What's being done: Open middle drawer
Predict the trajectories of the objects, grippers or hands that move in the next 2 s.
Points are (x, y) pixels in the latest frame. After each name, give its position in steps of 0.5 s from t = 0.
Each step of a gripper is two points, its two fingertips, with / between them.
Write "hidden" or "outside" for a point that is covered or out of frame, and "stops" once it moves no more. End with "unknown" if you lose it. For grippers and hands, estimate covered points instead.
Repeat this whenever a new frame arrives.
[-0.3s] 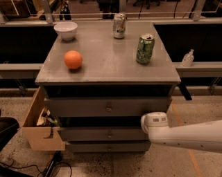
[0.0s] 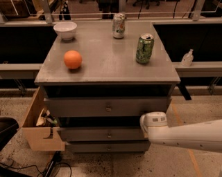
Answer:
robot gripper: (146, 136)/(141, 119) (145, 136)/(136, 118) (145, 137)/(134, 118) (145, 138)/(133, 117) (146, 140)/(131, 117)

